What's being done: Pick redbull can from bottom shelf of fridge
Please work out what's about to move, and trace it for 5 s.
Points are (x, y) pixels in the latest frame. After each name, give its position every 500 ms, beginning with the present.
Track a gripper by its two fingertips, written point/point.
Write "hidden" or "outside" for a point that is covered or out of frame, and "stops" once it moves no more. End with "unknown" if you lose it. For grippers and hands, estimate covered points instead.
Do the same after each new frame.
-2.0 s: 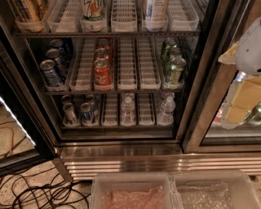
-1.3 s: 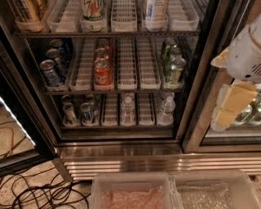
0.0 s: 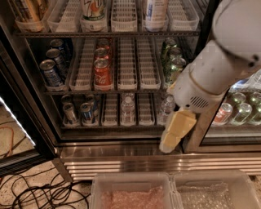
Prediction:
robot gripper with yellow fingers: (165, 150)/(168, 91) (134, 157)/(140, 102) (124, 159)/(131, 106) (111, 158)/(124, 111) (98, 158)/(117, 116) (97, 158)/(116, 117) (96, 159)/(115, 121) (96, 156)/(118, 120) (96, 156)/(118, 119) (87, 157)/(109, 125) (82, 158)/(104, 129)

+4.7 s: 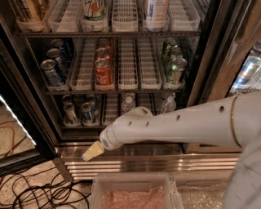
robot gripper with yellow fingers: (84, 158)/(106, 127) (81, 158)/(103, 130) (77, 158)/(99, 133) (69, 152)/(95, 131) (61, 152)/(88, 132) (56, 150)/(84, 129) (51, 147)/(80, 127) (53, 144)/(81, 125) (56, 139)/(84, 122) (59, 134)/(86, 120) (62, 129)/(87, 117)

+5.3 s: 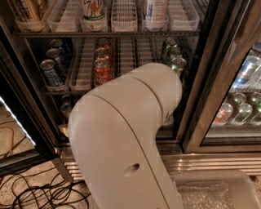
robot gripper with yellow fingers: (60, 127)/(82, 116) (60, 126)/(76, 116) (63, 124)/(77, 116) (65, 122)/(78, 116) (64, 121)/(77, 115) (64, 120)/(75, 114) (63, 119)/(73, 113) stops

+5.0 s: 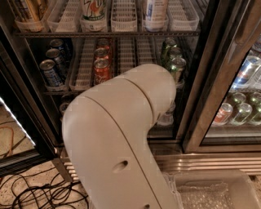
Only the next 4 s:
silver Red Bull can: (69, 114) (69, 115) (69, 116) (71, 124) (73, 131) (79, 142) (91, 160) (99, 166) (104, 169)
robot gripper with yellow fingers: (61, 119)/(75, 114) (60, 120)/(75, 115) (60, 124)/(75, 116) (61, 131)/(77, 124) (63, 139)/(79, 131) (69, 150)/(86, 142) (82, 167)/(100, 160) (89, 174)/(107, 167) (95, 176)/(113, 171)

